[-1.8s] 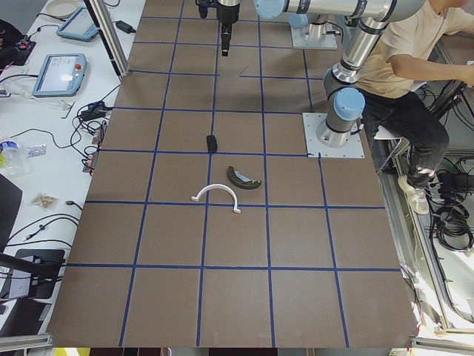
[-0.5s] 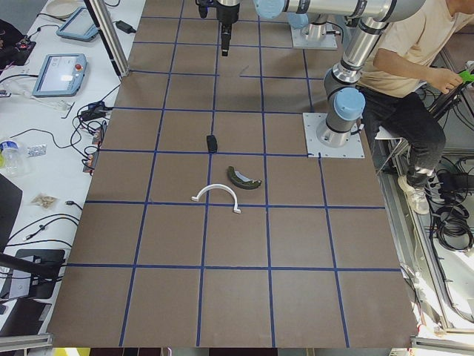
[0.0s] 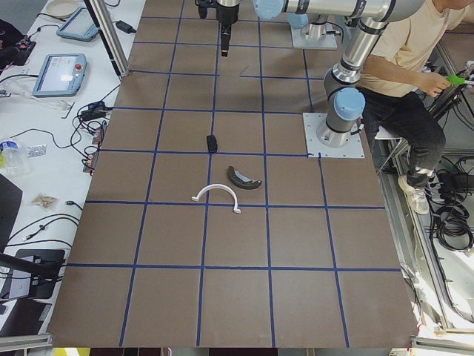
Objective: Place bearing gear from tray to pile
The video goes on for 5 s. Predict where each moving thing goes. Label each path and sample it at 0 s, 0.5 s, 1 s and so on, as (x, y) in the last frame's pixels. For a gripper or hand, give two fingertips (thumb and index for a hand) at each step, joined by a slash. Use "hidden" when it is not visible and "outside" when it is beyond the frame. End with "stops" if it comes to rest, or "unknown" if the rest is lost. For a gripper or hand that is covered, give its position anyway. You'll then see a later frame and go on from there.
first small black bearing gear: hidden hidden hidden hidden hidden hidden (215, 45) (220, 57) (227, 74) hidden hidden
hand on the left: (446, 79)/(449, 85) (438, 88)/(440, 94) (427, 88)/(428, 95) (413, 82)/(413, 91) (399, 76)/(398, 87) (403, 75)/(402, 87) (408, 75)/(409, 87) (413, 77)/(413, 89) (418, 80)/(417, 91) (410, 89)/(408, 100) (399, 101)/(397, 110)
hand on the right: outside outside outside outside (429, 49)/(432, 56) (421, 68)/(421, 74) (411, 89)/(410, 95) (411, 95)/(408, 101) (413, 94)/(409, 100) (408, 87)/(404, 93) (401, 78)/(396, 84)
robot's left gripper: (224, 57)/(226, 42) (225, 57)/(226, 42) (225, 57)/(226, 42) (225, 57)/(226, 41) (225, 57)/(226, 42) (225, 57)/(226, 41) (225, 56)/(227, 41) (225, 56)/(227, 41) (225, 56)/(226, 41) (226, 56)/(227, 41) (227, 75)/(228, 60)
robot's right gripper: outside outside outside outside outside (206, 17)/(207, 15) (212, 40)/(213, 39) (221, 61)/(222, 59) (228, 78)/(228, 77) (229, 83)/(229, 81) (221, 78)/(224, 71)

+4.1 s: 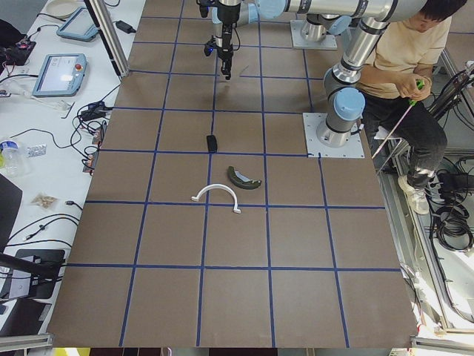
first small black bearing gear: (228, 78) hidden hidden hidden hidden (228, 91) (227, 91) (225, 91) (222, 100) (219, 110) (223, 123)
hand on the left: (419, 80)/(418, 92) (408, 91)/(406, 102) (397, 103)/(394, 112) (392, 110)/(389, 118) (406, 106)/(403, 114) (419, 101)/(417, 110) (419, 100)/(417, 109) (417, 100)/(415, 108) (414, 102)/(412, 110) (410, 104)/(408, 113) (410, 104)/(408, 113)
hand on the right: (414, 94)/(410, 100) (407, 85)/(402, 91) (399, 76)/(394, 82) (393, 70)/(387, 76) (388, 70)/(382, 75) (383, 70)/(376, 75) (381, 69)/(374, 74) stops
robot's left gripper: (225, 56)/(227, 41) (226, 57)/(228, 42) (228, 80)/(228, 65) (229, 90)/(229, 77) (230, 92)/(231, 79) (229, 93)/(230, 81) (226, 94)/(227, 82) (225, 94)/(226, 88) (221, 93)/(222, 89) (218, 109)/(219, 105) (226, 136)/(227, 131)
robot's right gripper: (228, 81)/(229, 79) (228, 84)/(229, 81) (217, 73)/(221, 65) (208, 42)/(214, 34) (205, 16)/(210, 9) outside outside outside outside outside outside

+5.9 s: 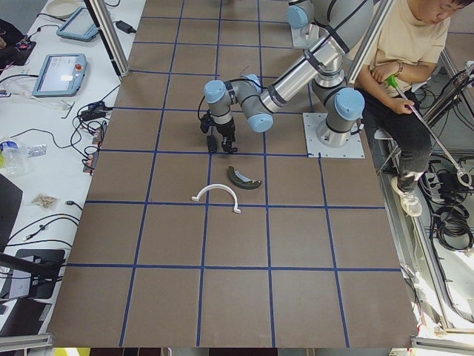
second small black bearing gear: hidden hidden hidden hidden hidden hidden hidden (226, 66) (233, 77) (235, 82) (235, 82)
hand on the left: (413, 103)/(410, 112) (413, 101)/(411, 110) (411, 119)/(409, 127) (409, 139)/(406, 147) (406, 160)/(404, 166) (403, 151)/(401, 158) (400, 139)/(397, 146) (397, 129)/(394, 135) (392, 125)/(390, 133) stops
hand on the right: (382, 70)/(374, 76) (381, 70)/(373, 75) (390, 83)/(382, 89) (399, 98)/(392, 104) (408, 113)/(401, 119) (407, 104)/(401, 110) (404, 93)/(399, 99) (402, 83)/(398, 89) (404, 82)/(399, 88) (406, 84)/(401, 90) (405, 89)/(401, 95)
robot's left gripper: (231, 153)/(233, 143) (224, 141)/(227, 126) (221, 105)/(223, 90) (226, 66)/(226, 52) (227, 56)/(228, 41) (227, 55)/(228, 40) (227, 55)/(228, 40) (228, 54)/(229, 40) (228, 54)/(229, 40) (228, 59)/(228, 45) (230, 76)/(231, 62)
robot's right gripper: outside outside outside outside outside (215, 16)/(215, 15) (222, 45)/(223, 43) (226, 70)/(227, 67) (234, 80)/(235, 78) (236, 82)/(237, 77) (222, 66)/(224, 57)

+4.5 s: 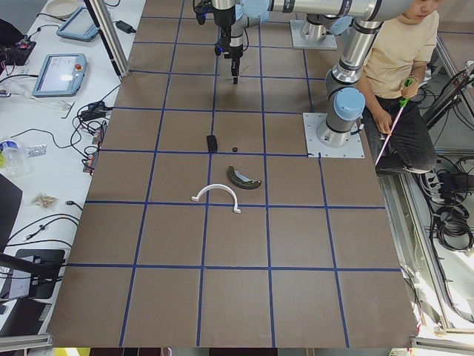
second small black bearing gear: (235, 82) (235, 82) hidden hidden hidden (235, 86) (232, 86) (226, 87) (223, 95) (226, 119) (229, 143)
hand on the right: (406, 85)/(401, 90) (405, 89)/(401, 95) (404, 91)/(400, 98) (403, 92)/(399, 99) (402, 92)/(398, 100) (403, 94)/(399, 101) (402, 90)/(398, 96) (400, 82)/(394, 88) (403, 78)/(399, 83) (419, 80)/(420, 86) (435, 83)/(440, 89)
robot's left gripper: (228, 59)/(228, 45) (230, 77)/(231, 63) (235, 89)/(235, 76) (238, 89)/(238, 77) (236, 90)/(236, 78) (235, 90)/(235, 80) (234, 87)/(234, 83) (225, 83)/(225, 79) (224, 96)/(224, 93) (226, 122)/(226, 118) (230, 146)/(230, 142)
robot's right gripper: (235, 82)/(237, 76) (222, 65)/(223, 56) (216, 30)/(217, 21) (228, 9)/outside outside outside stops

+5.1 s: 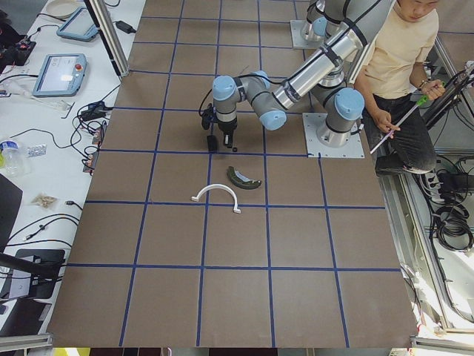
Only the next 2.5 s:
second small black bearing gear: (229, 146) (234, 153) stops
hand on the left: (397, 128)/(392, 134) (391, 124)/(392, 135) stops
hand on the right: (437, 83)/(443, 89) (440, 78)/(446, 86) (439, 76)/(446, 83) (439, 74)/(446, 81) stops
robot's left gripper: (230, 148)/(231, 143) (234, 153)/(234, 149) (233, 153)/(235, 140) (226, 116)/(227, 100) (232, 70)/(230, 55) (234, 55)/(233, 40)

